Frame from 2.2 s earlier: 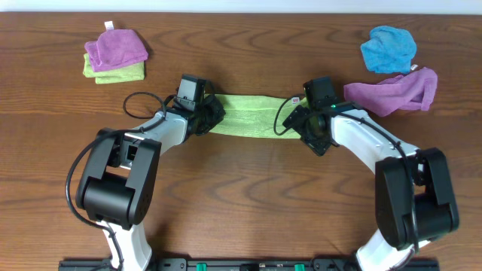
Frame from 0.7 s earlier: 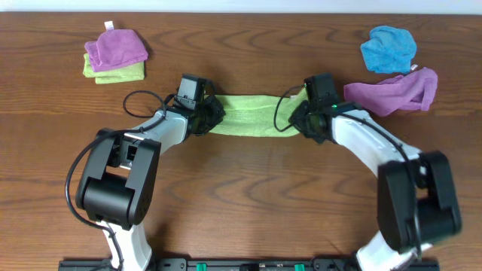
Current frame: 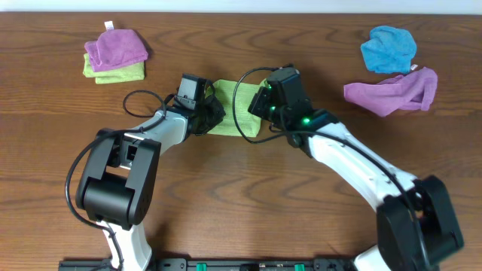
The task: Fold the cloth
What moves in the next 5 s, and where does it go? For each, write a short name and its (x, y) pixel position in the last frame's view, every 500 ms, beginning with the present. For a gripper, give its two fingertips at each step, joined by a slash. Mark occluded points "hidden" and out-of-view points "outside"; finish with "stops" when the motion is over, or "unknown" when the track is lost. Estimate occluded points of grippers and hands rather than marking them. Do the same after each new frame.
green cloth: (236, 108) (230, 107) (225, 105) (221, 104) stops
robot's left gripper: (221, 115)/(222, 115) (221, 115)/(221, 115) (211, 114)/(212, 113) (194, 117)/(195, 117) (181, 120)/(182, 120) (176, 119)/(177, 119) (170, 124)/(183, 117) (174, 134)/(198, 116) (197, 133)/(222, 116) (193, 135)/(214, 112) (197, 139)/(216, 114)
robot's right gripper: (255, 99)/(255, 99) (229, 93)/(229, 93) (220, 98)/(220, 98) (214, 97)/(214, 97) (210, 106)/(210, 106) (195, 111)/(206, 112) (201, 111)/(219, 113) (276, 107)/(312, 105) (334, 161)/(373, 163) (346, 163)/(386, 170) (346, 163)/(387, 170)

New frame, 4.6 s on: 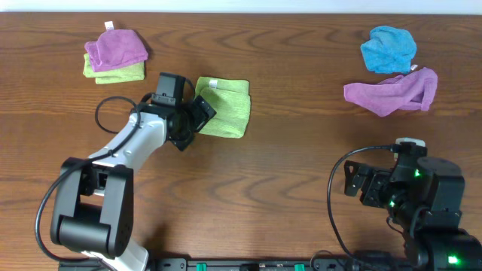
green cloth: (221, 107) (221, 107) (222, 106) (222, 104) (179, 63) (151, 31) (129, 31) (119, 38) (108, 47) (105, 47) (103, 48)
robot's left gripper: (194, 137)/(215, 114) (198, 137)/(216, 112) (213, 127)/(221, 116) (215, 117)/(216, 117) (171, 51)/(171, 50) (140, 19)/(141, 18) (120, 21)/(121, 20) (111, 36)/(112, 35) (99, 60)/(99, 59) (88, 74)/(107, 50) (72, 75)/(93, 48)

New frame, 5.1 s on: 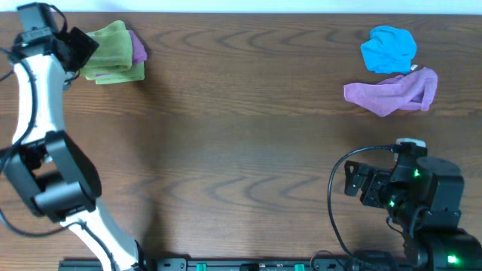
robot's left gripper: (69, 73)/(89, 45) (100, 92)/(129, 71) (129, 88)/(161, 72) (168, 71)/(204, 63) (136, 125)/(171, 116) (115, 178)/(150, 166) (112, 192)/(150, 184) (115, 192)/(153, 189) stops
robot's right gripper: (347, 163)/(387, 170) (347, 163)/(387, 170) (347, 163)/(387, 171) (347, 163)/(387, 171) (347, 163)/(387, 171) (347, 163)/(387, 171) (347, 163)/(387, 171) (347, 163)/(387, 171) (347, 163)/(387, 171) (349, 163)/(390, 172) (340, 179)/(379, 181)

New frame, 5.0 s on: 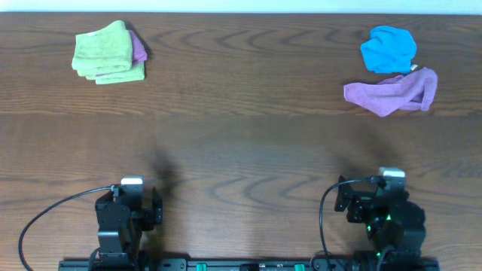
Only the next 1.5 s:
robot's right gripper: (340, 178)/(380, 181) (337, 182)/(376, 183) (333, 185)/(372, 182) (333, 186)/(372, 182)

